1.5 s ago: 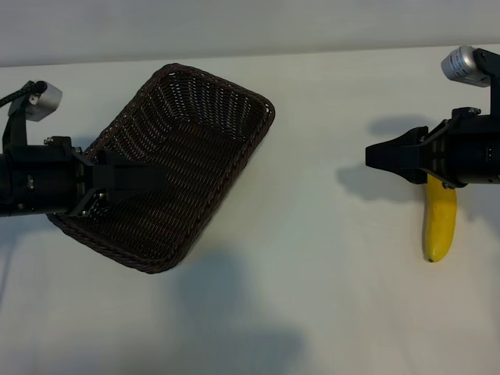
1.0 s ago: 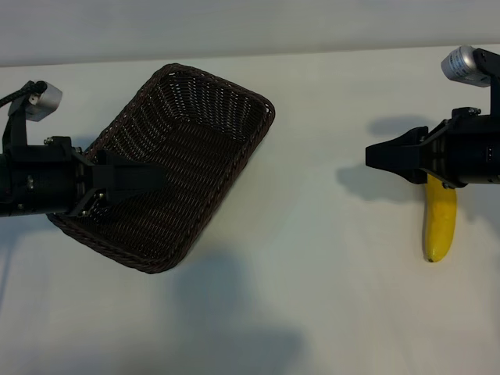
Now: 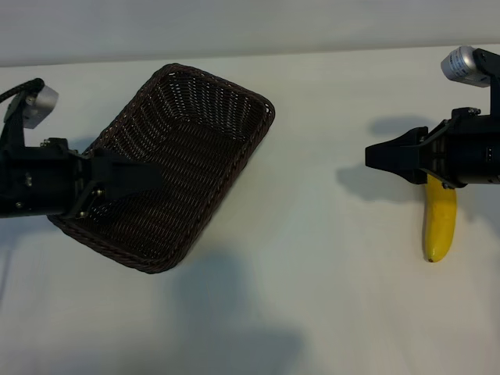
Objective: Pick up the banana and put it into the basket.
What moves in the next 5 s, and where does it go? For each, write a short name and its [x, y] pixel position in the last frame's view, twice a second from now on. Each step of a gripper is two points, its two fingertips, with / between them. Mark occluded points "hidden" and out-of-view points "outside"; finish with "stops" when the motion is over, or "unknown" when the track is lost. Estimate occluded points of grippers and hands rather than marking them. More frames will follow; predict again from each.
dark brown wicker basket: [165, 167] [165, 167] [165, 167] [165, 167] [165, 167] [165, 166] [165, 165] [166, 164] [168, 163] [179, 162] [192, 149]
robot's left gripper: [135, 188]/[157, 180] [61, 211]/[94, 200] [55, 233]/[84, 209] [60, 253]/[88, 228] [65, 255]/[91, 228] [75, 258]/[99, 229] [83, 264]/[106, 234] [99, 246]/[118, 216] [116, 254]/[134, 226] [119, 243]/[124, 236] [124, 211]/[130, 205]

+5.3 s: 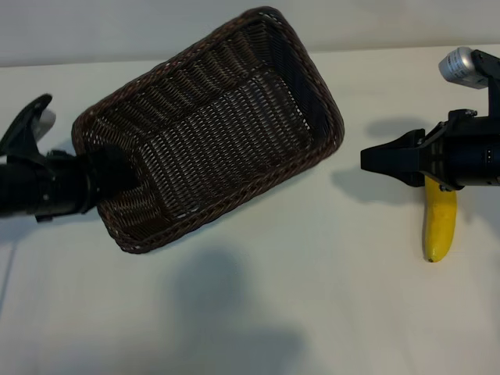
dark brown wicker basket: [209, 134] [212, 134] [229, 136] [241, 146] stops
robot's left gripper: [125, 188]/[132, 183] [114, 157]/[121, 154] [140, 160]/[147, 157] [155, 162]/[163, 159] [155, 159]/[162, 157] [151, 159]/[165, 155] [140, 161]/[170, 155] [127, 152]/[158, 147] [98, 134]/[132, 131] [19, 130]/[62, 132] outside/[29, 185]
robot's right gripper: [367, 161]/[389, 160] [374, 136]/[399, 137] [380, 108]/[406, 108] [385, 105]/[411, 105] [385, 105]/[411, 105] [384, 106]/[411, 106] [384, 106]/[410, 106] [384, 106]/[410, 106] [382, 108]/[408, 107] [379, 110]/[404, 110] [379, 112]/[404, 111]

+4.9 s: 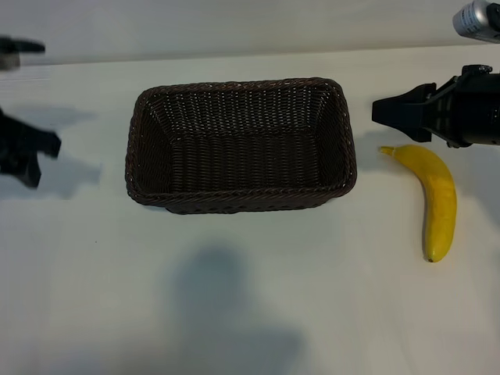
robot's left gripper: outside/[31, 172] outside/[10, 261] outside outside outside outside outside outside stops
robot's right gripper: [379, 111]/[404, 111] [379, 113]/[404, 112] [379, 113]/[404, 112] [378, 114]/[403, 112] [378, 114]/[403, 113] [376, 116]/[401, 114] [376, 116]/[401, 115] [376, 116]/[401, 115] [406, 112]/[435, 107] [447, 151]/[482, 146] [437, 179]/[473, 174]

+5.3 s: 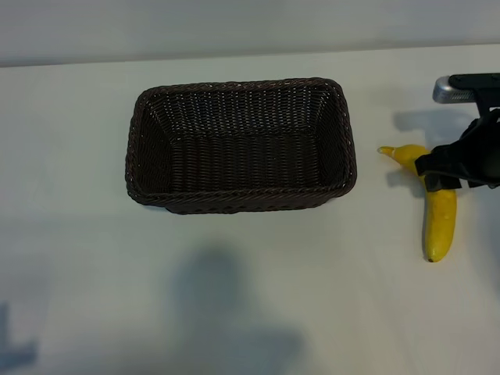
yellow banana: [434, 194] [434, 194] [433, 194] [439, 195] [448, 150] [455, 105] [423, 65] [345, 52] [285, 76] [242, 137] [237, 137]
robot's right gripper: [432, 188]/[468, 184] [425, 192]/[460, 189] [421, 196]/[455, 191] [431, 202]/[463, 198] [436, 198]/[461, 195] [449, 106]/[477, 100] [413, 72]/[439, 61] [337, 52]/[357, 35] [282, 87]/[294, 66] [239, 146]/[245, 123] [235, 146]/[242, 123]

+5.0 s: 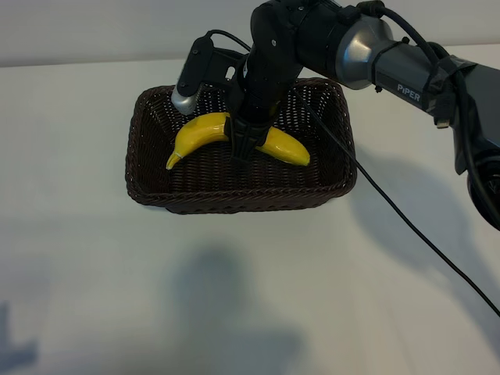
yellow banana: [237, 137] [240, 148] [242, 159] stops
robot's right gripper: [235, 146]/[242, 123] [236, 153]/[244, 129] [243, 143]/[251, 117] [285, 99]/[301, 73] [394, 29]/[422, 12] outside outside outside outside outside outside

